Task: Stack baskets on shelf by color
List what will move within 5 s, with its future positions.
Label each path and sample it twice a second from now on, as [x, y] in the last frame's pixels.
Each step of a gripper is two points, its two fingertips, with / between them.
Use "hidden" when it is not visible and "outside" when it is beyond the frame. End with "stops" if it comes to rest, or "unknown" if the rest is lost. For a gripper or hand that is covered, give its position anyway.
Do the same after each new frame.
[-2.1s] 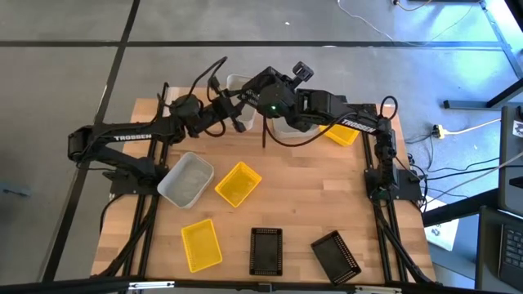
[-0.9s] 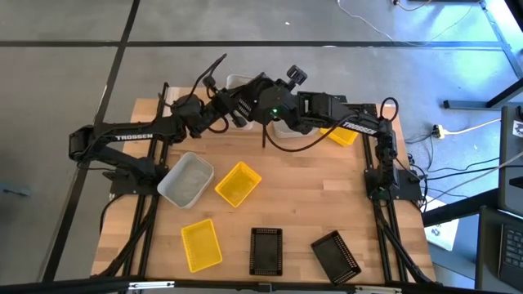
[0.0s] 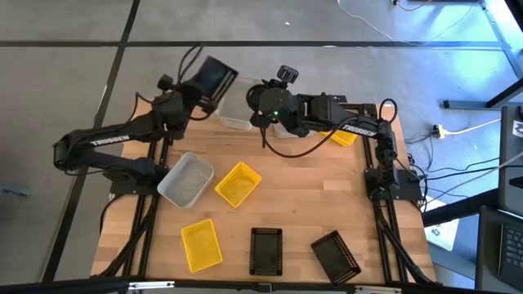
black perforated basket: [212, 81] [199, 91] [202, 100] [205, 102] [209, 104] [210, 104] stops
robot's left gripper: [195, 74]/[195, 74] [184, 88]/[184, 88] [190, 99]/[190, 99] [200, 105]/[200, 105] [199, 107]/[199, 107] [199, 107]/[199, 107] [201, 110]/[203, 110] [200, 106]/[202, 107] [194, 100]/[196, 101] stops
robot's right gripper: [260, 86]/[263, 80] [260, 86]/[263, 80] [260, 86]/[263, 80] [260, 86]/[263, 80] [260, 86]/[263, 80] [260, 86]/[263, 80] [260, 86]/[263, 80] [260, 86]/[263, 80] [254, 110]/[255, 104] [262, 151]/[259, 146] [261, 175]/[257, 171]

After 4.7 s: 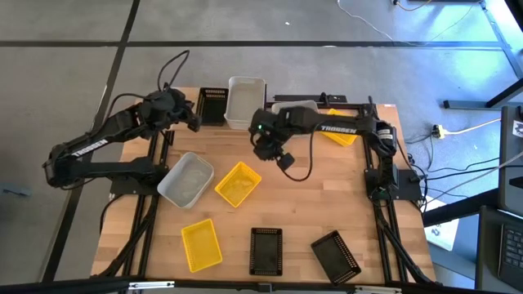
yellow basket: [238, 184] [238, 184] [238, 184] [238, 184] [238, 184] [238, 184] [239, 184] [240, 183] [239, 176] [237, 166] [239, 152]
robot's left gripper: [192, 101]/[194, 103] [192, 101]/[194, 103] [192, 101]/[194, 103] [192, 101]/[194, 103] [192, 101]/[194, 103] [192, 101]/[194, 103] [192, 101]/[194, 103] [192, 101]/[194, 103] [192, 101]/[194, 103] [192, 101]/[194, 103] [207, 118]/[208, 120]
robot's right gripper: [262, 160]/[259, 156] [257, 174]/[255, 170] [255, 169]/[257, 165] [252, 173]/[255, 170] [254, 174]/[256, 171] [254, 173]/[256, 170] [253, 175]/[255, 172] [252, 173]/[252, 172] [255, 164]/[255, 164] [253, 150]/[253, 150] [252, 134]/[252, 134]

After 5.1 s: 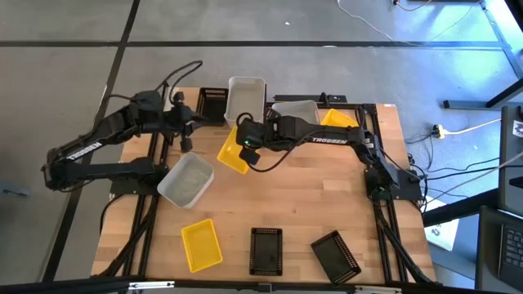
yellow basket: [239, 149] [240, 149] [239, 147] [231, 135] [222, 130] [221, 129] [221, 129] [221, 129] [221, 129] [220, 127] [212, 118]
robot's left gripper: [208, 119]/[209, 122] [207, 119]/[207, 120] [208, 120]/[208, 123] [208, 121]/[209, 124] [209, 119]/[210, 123] [209, 117]/[210, 121] [211, 116]/[212, 120] [212, 115]/[214, 119] [216, 116]/[218, 120] [215, 115]/[215, 115] [207, 106]/[207, 106]
robot's right gripper: [253, 132]/[253, 132] [253, 131]/[253, 131] [252, 130]/[252, 130] [248, 118]/[248, 118] [241, 116]/[241, 116] [240, 116]/[240, 116] [240, 116]/[240, 116] [240, 116]/[240, 116] [240, 116]/[240, 116] [236, 121]/[238, 118] [232, 120]/[235, 115]

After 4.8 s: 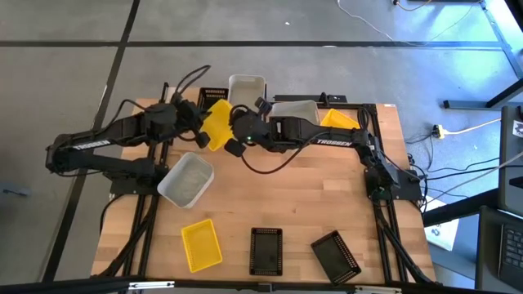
yellow basket: [218, 125] [203, 107] [186, 96] [179, 100] [175, 103] [176, 106] [176, 109] [177, 110] [177, 110] [177, 109] [179, 106]
robot's left gripper: [212, 110]/[212, 110] [195, 97]/[195, 97] [169, 86]/[169, 86] [160, 94]/[160, 94] [163, 99]/[163, 99] [163, 99]/[164, 99] [163, 99]/[166, 100] [170, 118]/[172, 120] [163, 142]/[165, 144] [169, 128]/[170, 130] [176, 125]/[177, 128]
robot's right gripper: [233, 122]/[237, 116] [233, 111]/[236, 106] [231, 106]/[234, 100] stops

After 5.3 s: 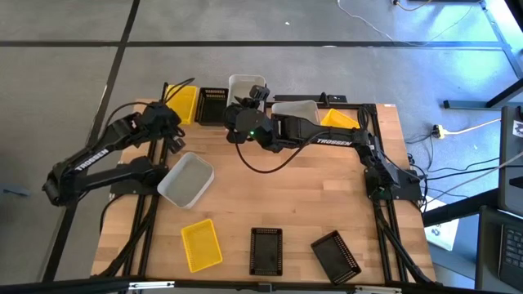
white plastic basket: [295, 118] [295, 118] [295, 118] [295, 118] [295, 118] [295, 121] [300, 125] [307, 130] [313, 129] [316, 107] [319, 85]
robot's right gripper: [234, 103]/[236, 97] [258, 98]/[260, 92] [291, 120]/[293, 115] [299, 134]/[298, 130] [295, 134]/[294, 129] [297, 138]/[297, 134] [296, 137]/[296, 133] [296, 139]/[296, 139] [302, 144]/[302, 144] [304, 124]/[304, 124] [296, 91]/[296, 91]

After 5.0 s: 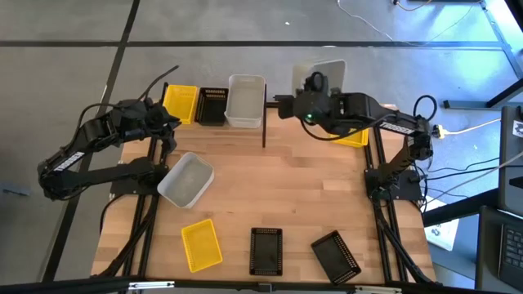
white plastic basket: [319, 85] [297, 68] [283, 63] [276, 67] [266, 72] [260, 81] [257, 86] [256, 88] [256, 88] [259, 87] [264, 86]
robot's left gripper: [181, 120]/[182, 122] [185, 111]/[186, 114] [190, 106]/[192, 108] [196, 100]/[197, 103] [206, 105]/[207, 107] stops
robot's right gripper: [296, 91]/[296, 91] [274, 80]/[274, 80] [263, 77]/[263, 77] [261, 81]/[261, 81] [247, 84]/[247, 84] [243, 86]/[243, 86] [243, 90]/[243, 90] [243, 89]/[243, 89] [243, 89]/[243, 89] [242, 86]/[242, 86] [250, 83]/[250, 83]

